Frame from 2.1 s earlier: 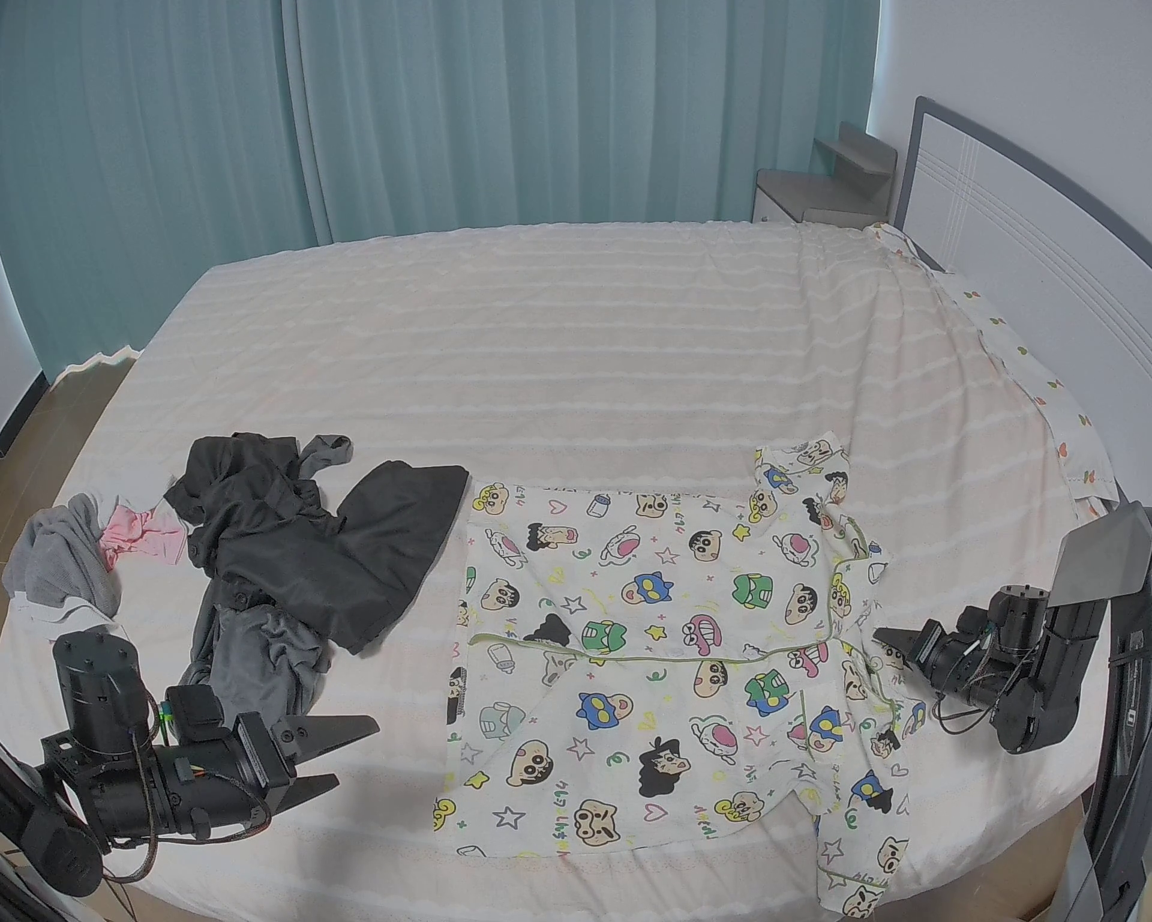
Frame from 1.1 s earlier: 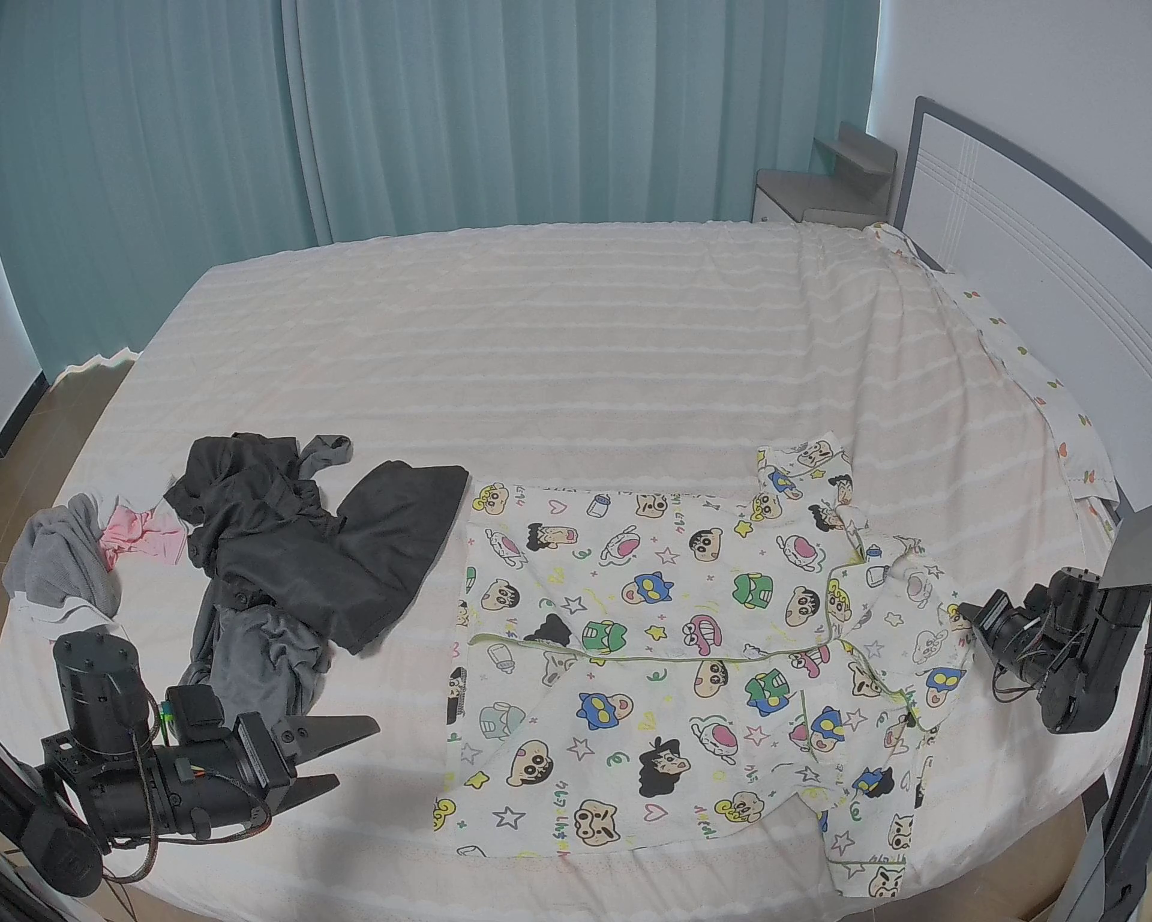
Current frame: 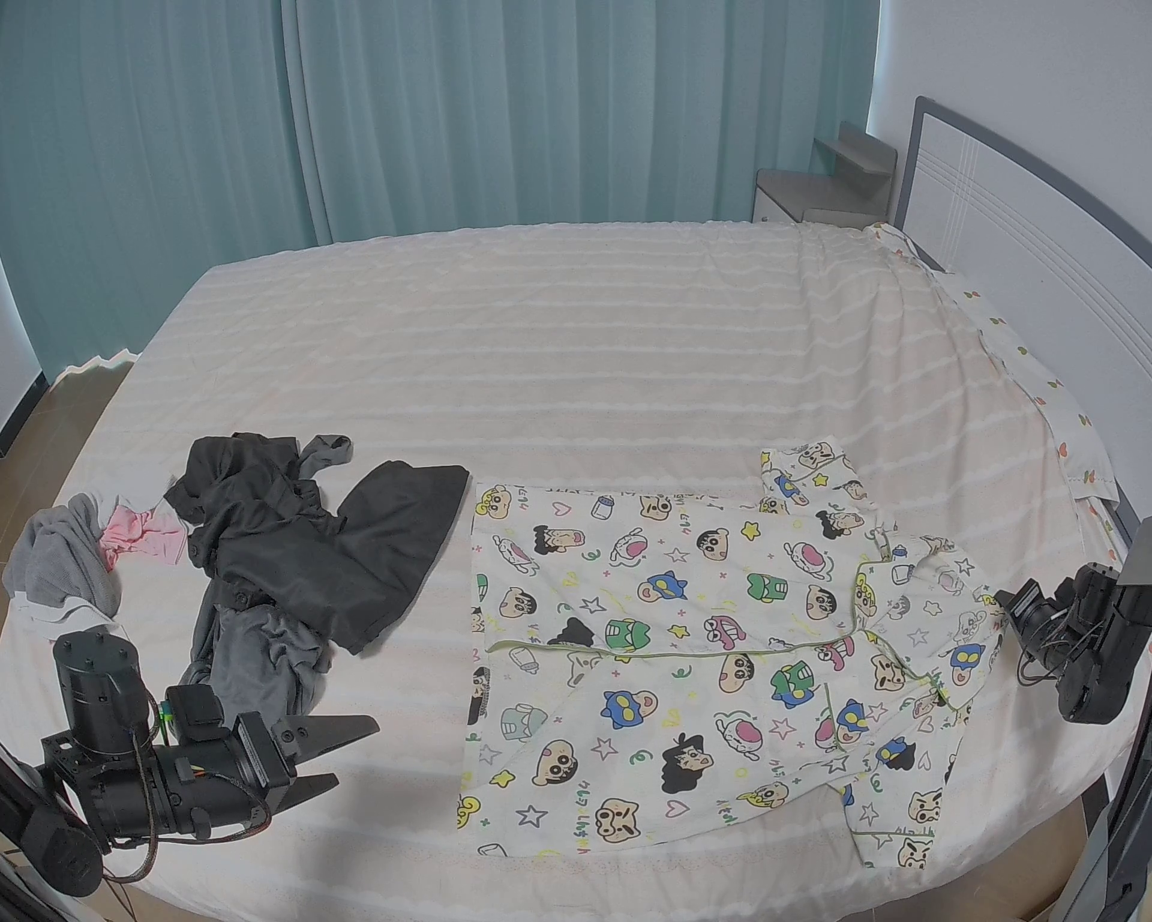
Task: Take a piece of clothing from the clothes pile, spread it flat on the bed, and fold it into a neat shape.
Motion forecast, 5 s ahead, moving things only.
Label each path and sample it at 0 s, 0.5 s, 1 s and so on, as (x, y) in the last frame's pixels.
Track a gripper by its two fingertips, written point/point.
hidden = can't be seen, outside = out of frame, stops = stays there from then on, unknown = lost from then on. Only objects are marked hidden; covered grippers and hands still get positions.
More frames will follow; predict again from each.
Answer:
robot's left gripper: (333, 777)/(368, 726) (332, 777)/(368, 727) (347, 785)/(388, 739) (422, 785)/(489, 735) (448, 791)/(515, 738) (476, 781)/(533, 734) (497, 750)/(500, 748) (484, 753)/(492, 747) (470, 774)/(538, 721) (516, 745)/(520, 742) (494, 749)/(499, 746)
robot's right gripper: (1001, 587)/(1002, 589) (1018, 590)/(1019, 592) (1017, 591)/(1018, 593) (1026, 559)/(1027, 562) (1046, 521)/(1047, 523) stops

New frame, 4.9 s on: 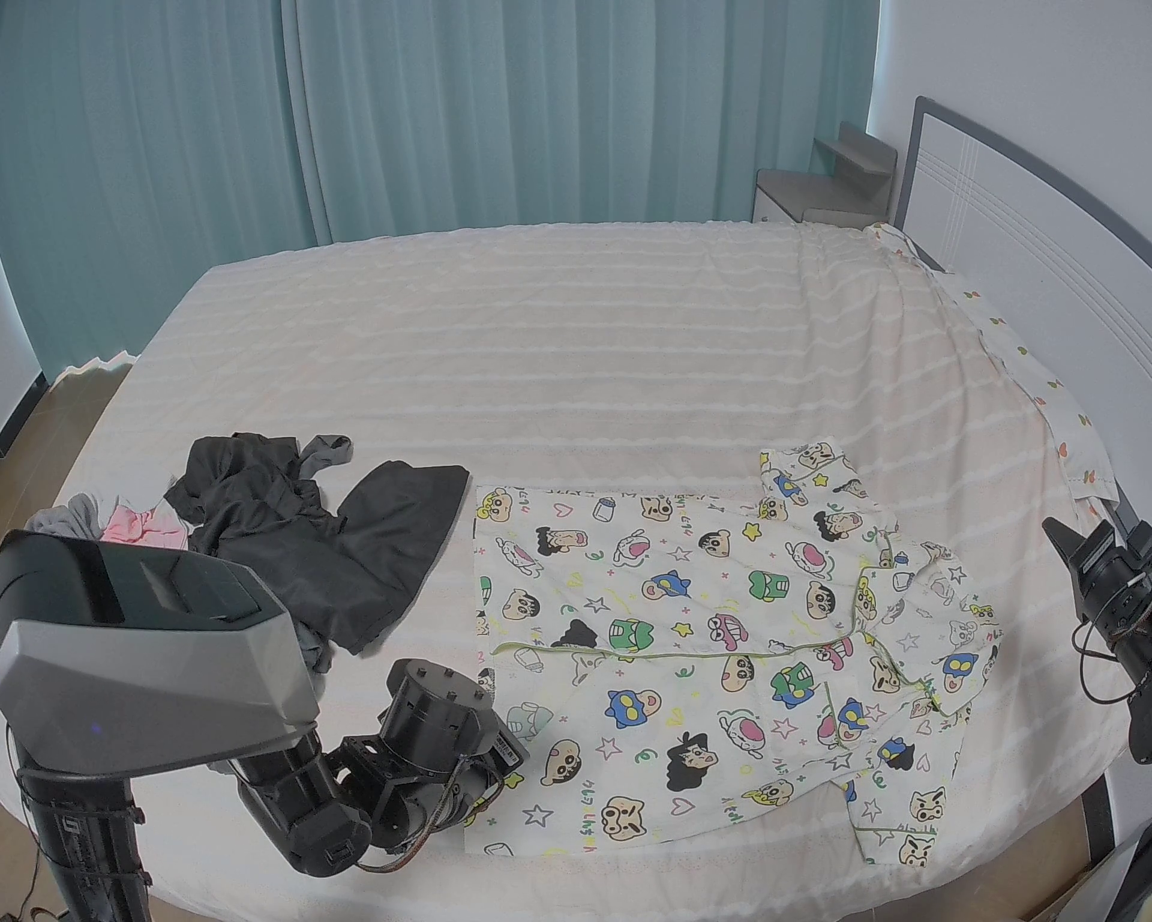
robot's left gripper: (502, 744)/(505, 742) (455, 787)/(527, 737) (495, 775)/(555, 734) (520, 760)/(524, 758) (544, 755)/(548, 753) (525, 712)/(529, 710) (541, 735)/(544, 734) (618, 764)/(622, 762) (633, 811)/(637, 810) (562, 749)/(566, 747) (495, 719)/(568, 675)

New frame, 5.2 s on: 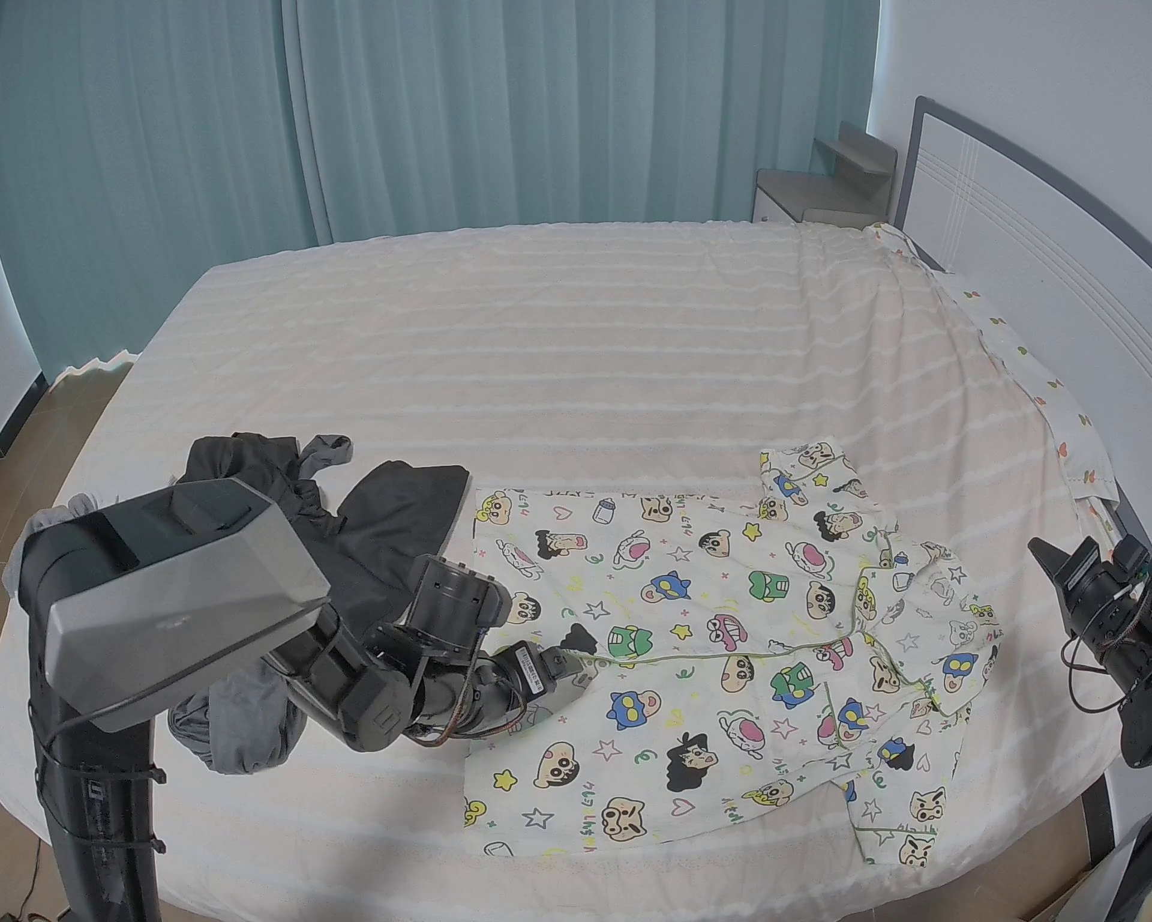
robot's left gripper: (500, 704)/(574, 663) (526, 738)/(605, 702) (560, 775)/(637, 729) (597, 794)/(677, 752) (613, 819)/(697, 787) (609, 833)/(696, 803) (597, 857)/(686, 821) (587, 854)/(677, 816) (571, 858)/(661, 816) (514, 848)/(598, 804) (455, 778)/(530, 725)
robot's right gripper: (1036, 534)/(1036, 537) (1033, 538)/(1034, 540) (1033, 538)/(1034, 540) (1022, 548)/(1023, 550) (866, 602)/(868, 604) (727, 652)/(730, 653) (670, 686)/(673, 686) (631, 726)/(634, 725) (580, 764)/(582, 763) (592, 777)/(595, 776) (607, 781)/(611, 781)

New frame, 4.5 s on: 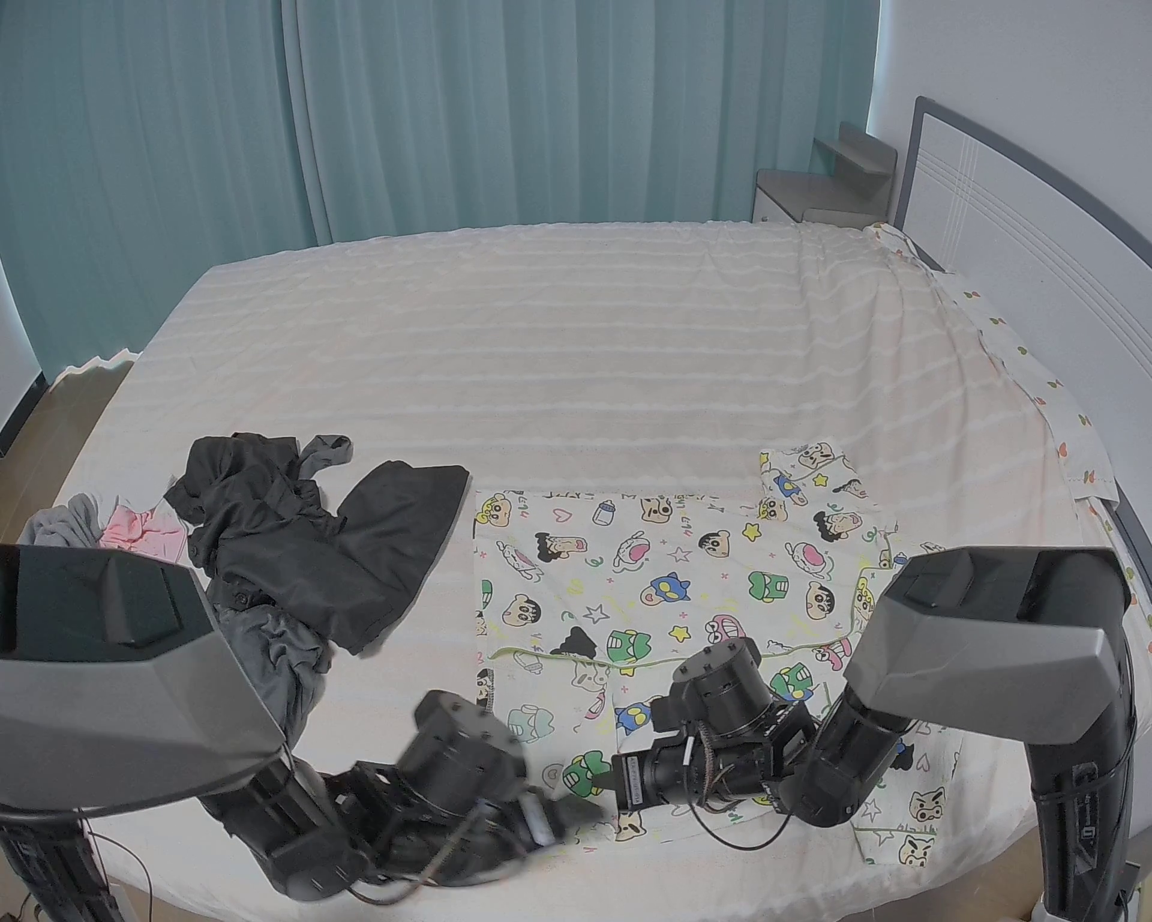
robot's left gripper: (514, 848)/(598, 804) (455, 778)/(530, 725) (467, 757)/(548, 712) (505, 757)/(591, 723) (522, 742)/(609, 722) (568, 737)/(572, 736) (569, 735)/(573, 734) (536, 740)/(620, 726) (552, 740)/(605, 732) (570, 742)/(574, 742) (543, 683)/(547, 682)
robot's right gripper: (592, 777)/(595, 776) (607, 781)/(611, 781) (606, 785)/(609, 784) (609, 782)/(613, 782) (613, 777)/(617, 776) (619, 774)/(622, 773) (632, 767)/(636, 766) (633, 765)/(636, 765) (635, 763)/(639, 763) (636, 763)/(639, 763) (648, 759)/(652, 759)

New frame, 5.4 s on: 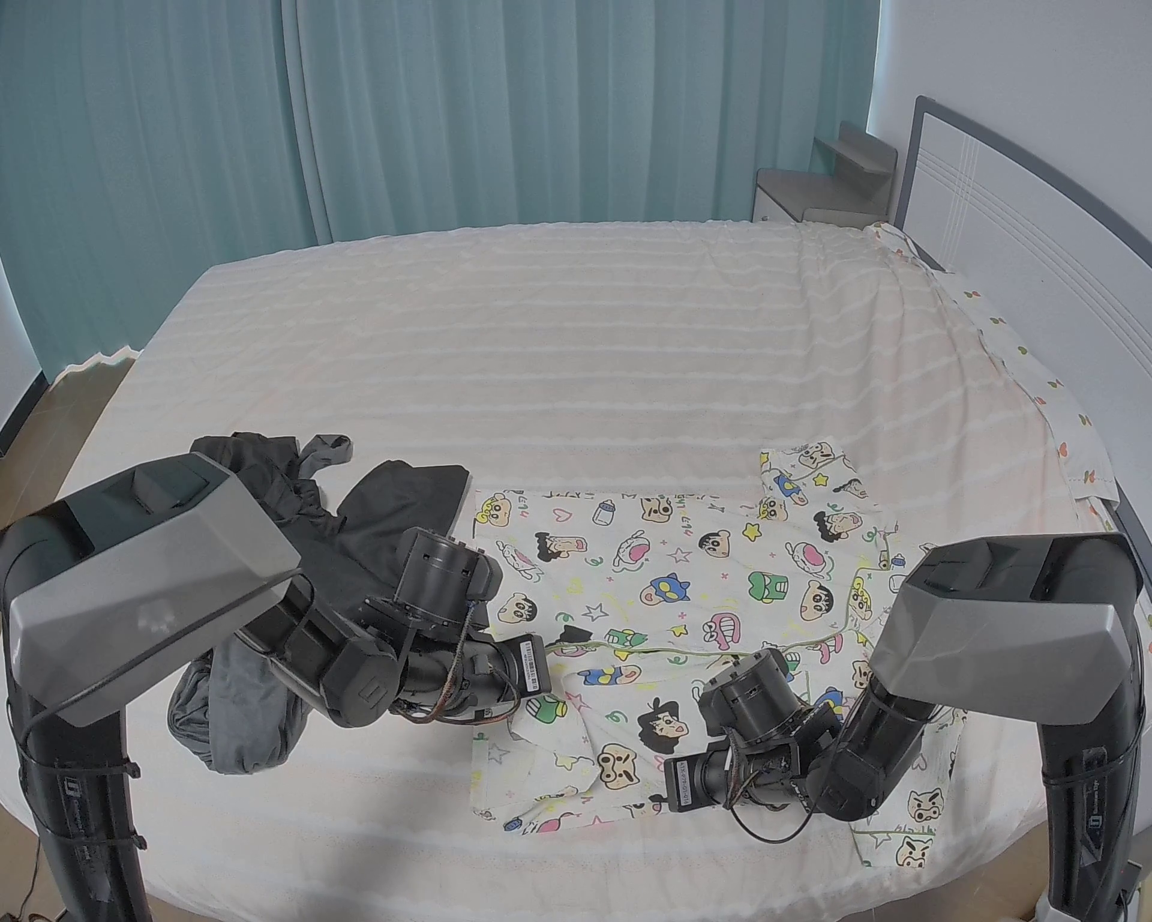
white cartoon-print pajama shirt: (722, 654) (722, 652) (720, 650) (720, 650) (720, 650) (720, 650) (719, 632) stops
robot's left gripper: (537, 674)/(541, 673) (505, 657)/(509, 656) (497, 623)/(500, 623) (476, 626)/(525, 620) (440, 628)/(515, 605) (414, 700)/(483, 656) (416, 782)/(490, 741) (463, 772)/(542, 731) (477, 764)/(543, 737) (489, 777)/(493, 775) (475, 781)/(479, 780)
robot's right gripper: (669, 769)/(673, 768) (674, 778)/(677, 777) (673, 778)/(677, 777) (672, 779)/(676, 778) (682, 772)/(685, 771) (776, 706)/(781, 706) (886, 677)/(933, 692) (942, 635)/(983, 657) (948, 629)/(989, 653) (946, 655)/(988, 676) (910, 743)/(955, 748)

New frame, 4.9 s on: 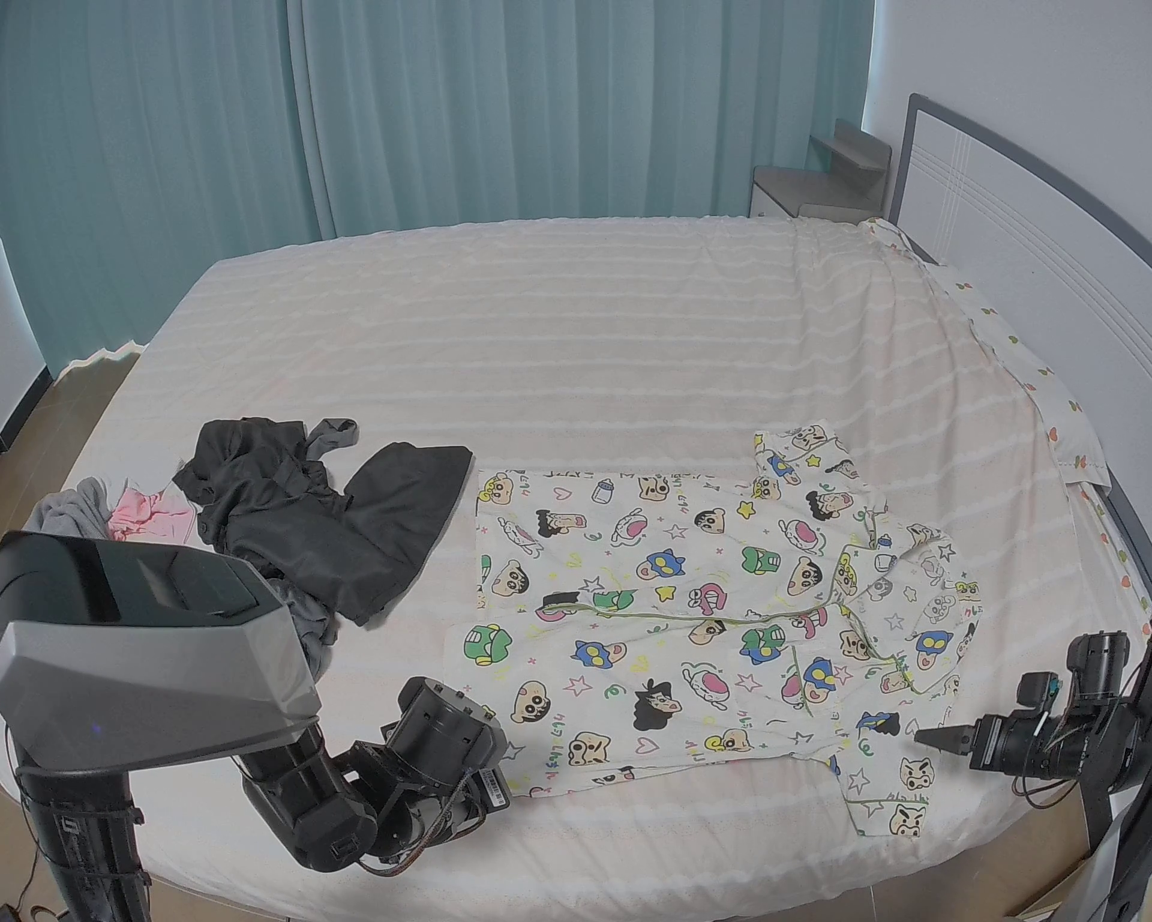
white cartoon-print pajama shirt: (713, 627) (713, 627) (713, 628) (713, 635) (710, 647) (708, 662) (706, 678) (704, 687) (707, 671) (714, 636) (713, 629)
robot's left gripper: (473, 782)/(477, 780) (477, 781)/(481, 779) (474, 783)/(478, 781) (471, 789)/(475, 788) (460, 819)/(464, 817) (461, 851)/(465, 850) (457, 866)/(461, 865) (447, 884)/(451, 882) (468, 813)/(473, 812) (473, 695)/(477, 693) (497, 642)/(501, 640)
robot's right gripper: (919, 727)/(964, 734) (885, 765)/(933, 766) (880, 791)/(920, 791) (907, 798)/(909, 799) (920, 809)/(923, 809) (927, 831)/(929, 830) (936, 830)/(938, 830) (939, 844)/(941, 843) (953, 792)/(955, 792) (963, 686)/(964, 687) (943, 643)/(945, 644)

